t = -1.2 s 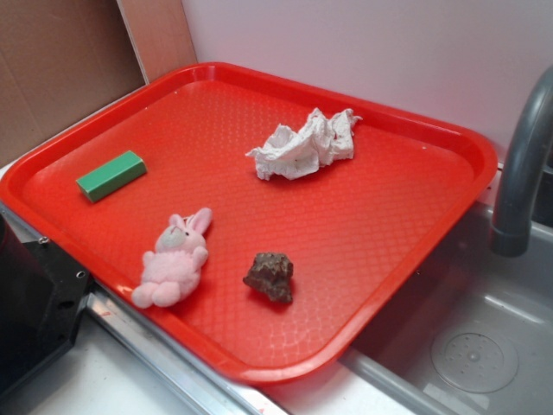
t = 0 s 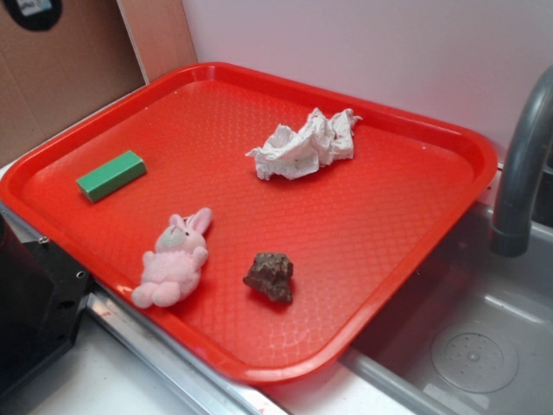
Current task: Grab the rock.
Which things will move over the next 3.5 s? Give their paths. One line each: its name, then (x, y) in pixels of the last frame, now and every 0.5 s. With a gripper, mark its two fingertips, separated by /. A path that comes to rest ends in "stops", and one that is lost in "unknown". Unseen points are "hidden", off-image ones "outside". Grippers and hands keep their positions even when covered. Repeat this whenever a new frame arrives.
brown rock: (270, 277) (270, 277) (270, 277) (270, 277) (270, 277) (250, 236) (217, 168) (140, 56)
black robot gripper: (40, 27)/(62, 0) (111, 113)/(137, 51) (189, 204)/(223, 131) (222, 261)/(260, 192) (234, 304)/(272, 242) (224, 280)/(256, 221) (200, 210)/(220, 154) (138, 91)/(143, 46)

